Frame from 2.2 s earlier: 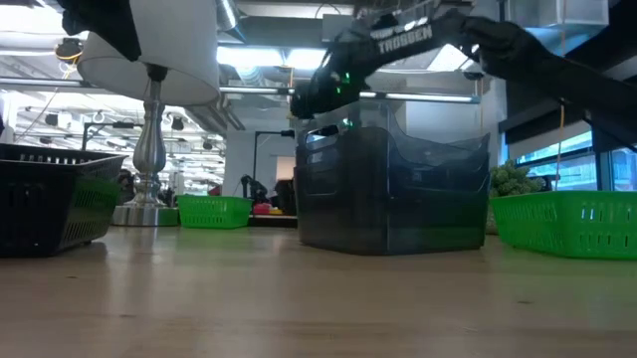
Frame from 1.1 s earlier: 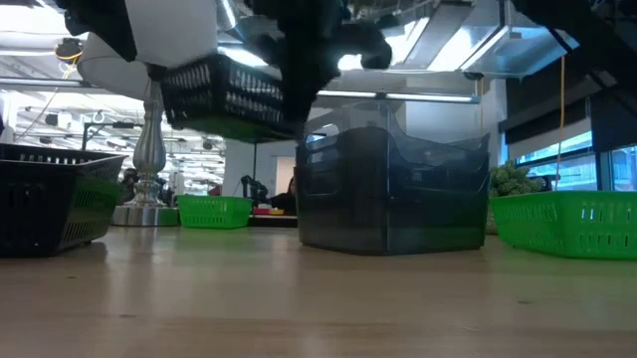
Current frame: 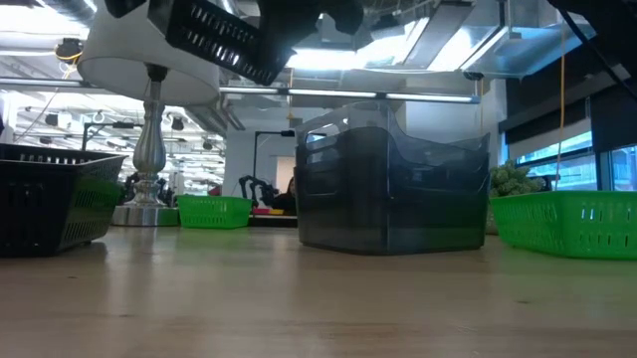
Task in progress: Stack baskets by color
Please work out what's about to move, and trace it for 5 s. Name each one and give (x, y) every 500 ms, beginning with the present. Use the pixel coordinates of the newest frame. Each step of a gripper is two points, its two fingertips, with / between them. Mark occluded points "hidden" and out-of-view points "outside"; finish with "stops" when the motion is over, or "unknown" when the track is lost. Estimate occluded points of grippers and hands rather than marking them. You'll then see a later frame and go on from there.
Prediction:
black slotted basket: (219, 38) (224, 48) (227, 63) (228, 63) (228, 63) (227, 62) (222, 62) (216, 62) (209, 62) (175, 62) (142, 62)
robot's left gripper: outside (180, 11)/(180, 4) (192, 34)/(193, 28) (204, 30)/(204, 27) (195, 37)/(196, 35) (187, 46)/(188, 44) (189, 70)/(189, 69) (188, 68)/(188, 68) (180, 71)/(180, 71) (160, 76)/(160, 76) (104, 75)/(104, 75)
robot's right gripper: (258, 67)/(258, 67) (265, 72)/(265, 72) (268, 86)/(268, 86) (269, 86)/(269, 86) (269, 86)/(269, 86) (268, 86)/(268, 86) (269, 86)/(269, 86) (265, 82)/(265, 82) (256, 72)/(252, 71) (256, 67)/(250, 65) (255, 58)/(248, 56)

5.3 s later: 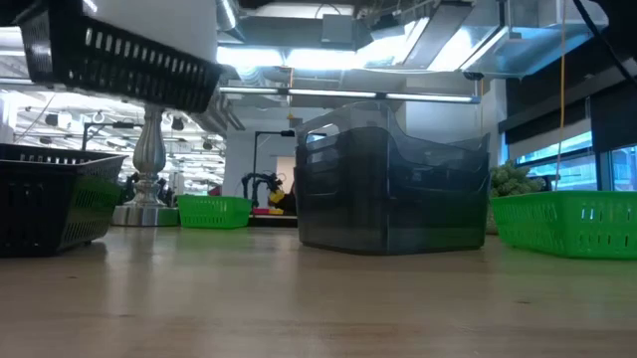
black slotted basket: (121, 62) (90, 52) (74, 75) (67, 103) (77, 108) (72, 123) (84, 114) (103, 95) (110, 82) (67, 104) (78, 130)
black slotted basket: (42, 200) (42, 200) (42, 200) (42, 200) (42, 200) (35, 204) (36, 206) (38, 207) (38, 207) (41, 207) (59, 209)
robot's left gripper: (81, 65)/(81, 65) (25, 59)/(25, 59) outside outside (14, 96)/(14, 96) outside (20, 132)/(20, 132) (57, 63)/(57, 63) (37, 71)/(37, 71) outside outside
robot's right gripper: (250, 9)/(244, 8) outside outside outside outside outside outside outside outside outside outside

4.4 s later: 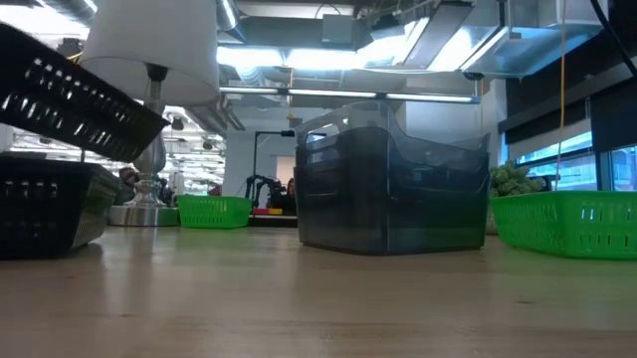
black slotted basket: (65, 97) (75, 129) (94, 133) (127, 104) (153, 92) (146, 92) (135, 73) (131, 35) (140, 21) (146, 10) (145, 10)
black slotted basket: (38, 207) (52, 209) (88, 210) (118, 208) (123, 207) stops
robot's left gripper: outside outside (14, 122)/(14, 122) (76, 99)/(76, 99) (108, 93)/(108, 93) (92, 91)/(92, 91) (82, 75)/(82, 75) (71, 24)/(71, 24) (94, 3)/(94, 3) (90, 1)/(90, 1) outside

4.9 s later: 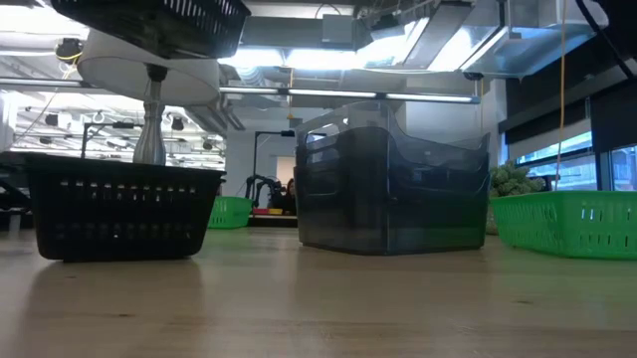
black slotted basket: (145, 10) (143, 10) (138, 6) (133, 3) (131, 5) (139, 12) (135, 19) (114, 40) (120, 101) (133, 113) (120, 106)
robot's left gripper: outside outside outside outside outside (30, 3)/outside outside outside stops
robot's right gripper: outside outside outside outside outside outside outside (208, 19)/(207, 19) (212, 92)/(211, 91) (222, 90)/(222, 89) (216, 113)/(210, 108)

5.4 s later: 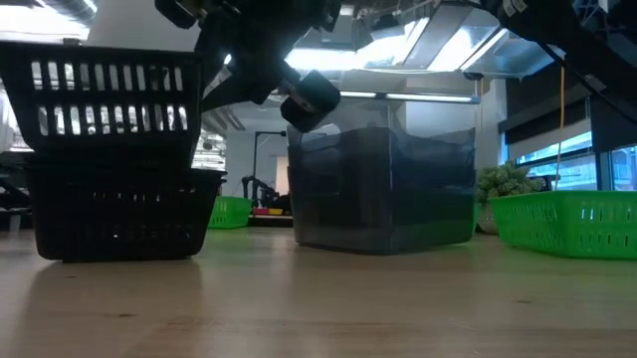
black slotted basket: (101, 102) (97, 109) (91, 111) (82, 118) (88, 122) (94, 124) (94, 124) (94, 124) (94, 124) (94, 124) (94, 153)
black slotted basket: (123, 207) (116, 209) (106, 209) (96, 210) stops
stack of translucent gray bins: (381, 181) (374, 181) (373, 181) (368, 181) (364, 181) (358, 180) stops
robot's right gripper: (198, 105)/(189, 98) (199, 105)/(190, 99) (189, 107)/(189, 107) (167, 111)/(167, 111) (167, 113)/(158, 105) (196, 85)/(192, 82) outside outside outside (122, 31)/(116, 35) (111, 71)/(105, 73)

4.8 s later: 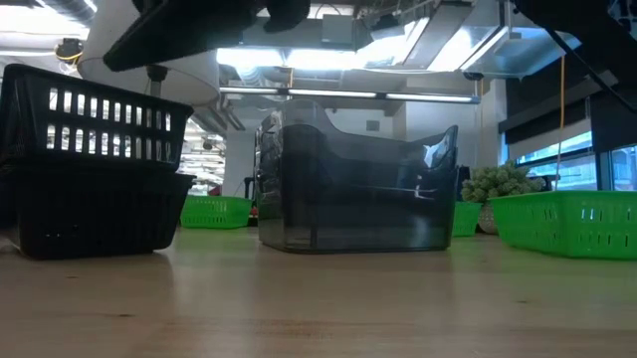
black slotted basket: (94, 124) (94, 195) stops
robot's left gripper: outside outside outside outside outside (196, 29)/(202, 26) (222, 64)/(228, 62) (220, 95)/(226, 94) (231, 113)/(235, 111) (237, 115)/(241, 112) (246, 117)/(251, 114)
robot's right gripper: (119, 53)/(112, 56) (112, 77)/(106, 79) outside outside (362, 2)/(363, 3) (369, 5)/(369, 5) (386, 10)/(386, 10) (413, 62)/(413, 63) (400, 96)/(402, 97) (401, 149)/(411, 152) (407, 181)/(415, 182)

